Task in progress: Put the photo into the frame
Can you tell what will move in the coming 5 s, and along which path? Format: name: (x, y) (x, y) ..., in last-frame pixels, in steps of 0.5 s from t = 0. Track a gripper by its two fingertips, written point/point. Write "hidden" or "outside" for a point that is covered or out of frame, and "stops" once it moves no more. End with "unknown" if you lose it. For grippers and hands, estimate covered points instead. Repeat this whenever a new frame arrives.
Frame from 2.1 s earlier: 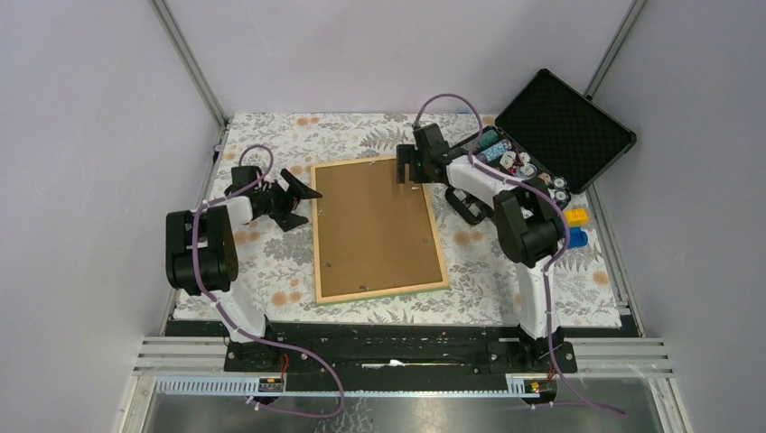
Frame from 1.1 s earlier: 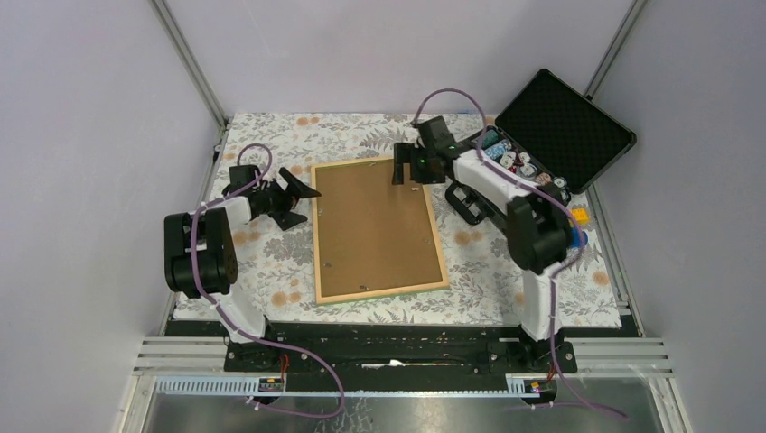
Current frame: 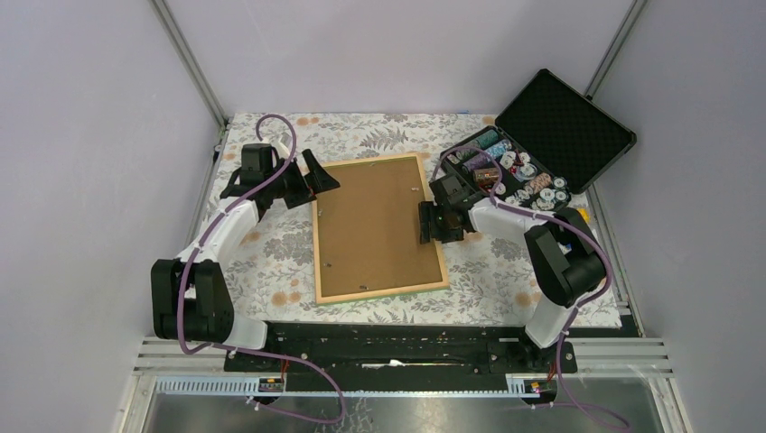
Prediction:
robot's right gripper: (421, 241)/(442, 240) (423, 238)/(439, 238) (428, 236)/(436, 236) (426, 236)/(438, 236) (420, 227)/(441, 226) (427, 236)/(436, 235) (428, 234)/(437, 234) (407, 202)/(428, 200) (414, 188)/(432, 186) (412, 186)/(427, 184) (416, 184)/(423, 184)

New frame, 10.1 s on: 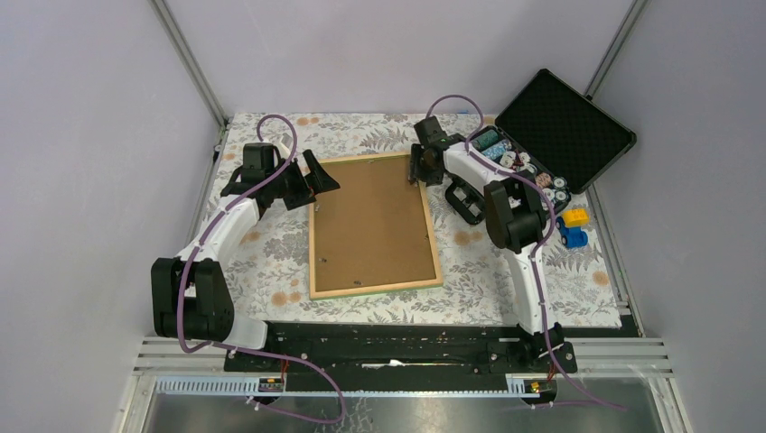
wooden picture frame: (371, 222) (371, 222) (371, 222) (371, 222) (369, 223) (367, 224) (367, 224) (367, 224) (362, 219) (350, 205) (356, 208)
robot's left gripper: (316, 198)/(339, 185) (316, 198)/(339, 185) (316, 197)/(338, 184) (316, 197)/(338, 184) (313, 197)/(337, 184) (308, 199)/(333, 187) (312, 195)/(337, 184) (306, 203)/(333, 191) (297, 254)/(321, 234) (319, 269)/(342, 252) (374, 292)/(402, 287)
robot's right gripper: (412, 182)/(427, 184) (417, 182)/(424, 182) (417, 181)/(424, 181) (418, 182)/(424, 183) (415, 182)/(422, 181) (398, 174)/(420, 170) (408, 205)/(438, 206) (432, 264)/(461, 272) (420, 267)/(441, 278) (414, 225)/(440, 232) (415, 228)/(443, 231)

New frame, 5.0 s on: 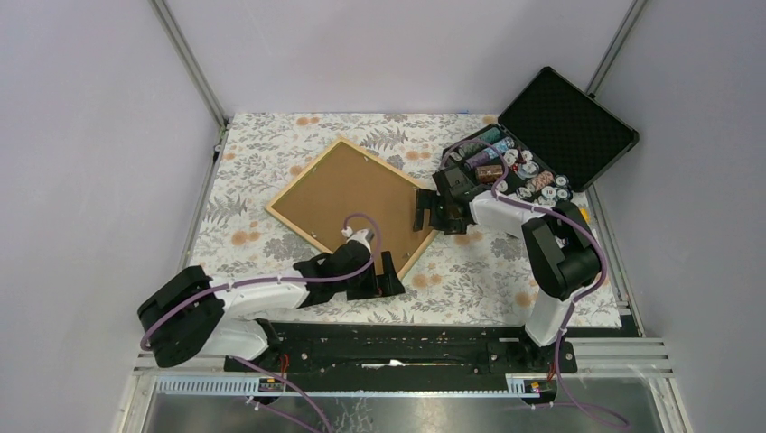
wooden picture frame: (357, 208) (355, 208) (345, 203) (338, 202) (337, 209) stops
robot's left gripper: (376, 292)/(404, 288) (367, 266)/(396, 265) (341, 248)/(371, 244) (345, 246)/(374, 243) stops
robot's right gripper: (415, 229)/(444, 232) (410, 240)/(438, 245) (404, 220)/(421, 218) (410, 219)/(421, 214) (403, 214)/(429, 206) (399, 234)/(422, 235) (400, 238)/(421, 238) (404, 241)/(417, 239) (406, 238)/(416, 236) (402, 247)/(425, 243) (408, 248)/(416, 245)

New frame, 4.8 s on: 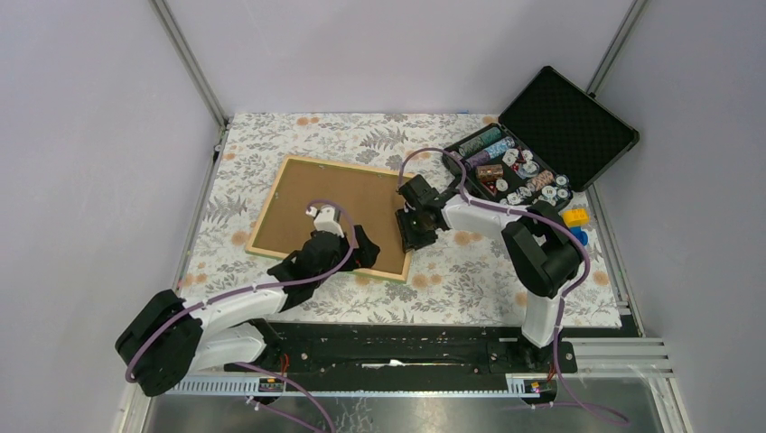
wooden picture frame: (337, 214) (342, 208) (341, 205) (341, 205) (341, 205) (341, 203) (334, 198) (334, 196) (357, 222) (371, 222) (373, 224)
robot's left gripper: (349, 249)/(378, 247) (350, 237)/(379, 233) (367, 237)/(393, 238) (358, 243)/(381, 248) (349, 240)/(370, 244) (348, 239)/(369, 244) (349, 242)/(371, 246) (354, 242)/(377, 245) (323, 182)/(349, 170) (312, 200)/(336, 185) (314, 218)/(334, 201)
robot's right gripper: (406, 250)/(415, 248) (415, 229)/(422, 224) (417, 204)/(447, 193) (401, 235)/(425, 253) (398, 242)/(406, 260) (400, 245)/(403, 254) (403, 232)/(406, 237) (416, 201)/(422, 203) (431, 191)/(437, 190) (432, 185)/(449, 177) (440, 213)/(471, 209)

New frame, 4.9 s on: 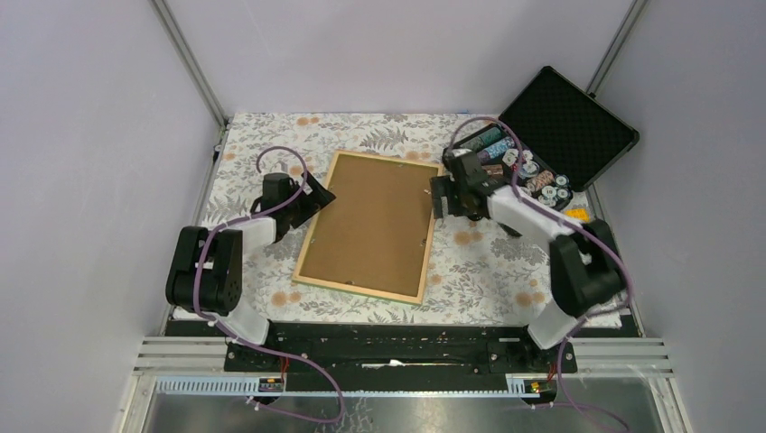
wooden picture frame: (371, 222) (384, 232) (383, 234) stops
robot's left gripper: (313, 213)/(334, 196) (321, 238)/(339, 220) (319, 247)/(336, 230) stops
robot's right gripper: (438, 212)/(468, 208) (428, 215)/(455, 214) (422, 213)/(441, 213) (416, 209)/(443, 208) (423, 184)/(444, 184) (430, 192)/(444, 192) (425, 196)/(440, 196) (428, 195)/(437, 196) (430, 194)/(437, 195) (427, 190)/(434, 192) (418, 199)/(440, 201)

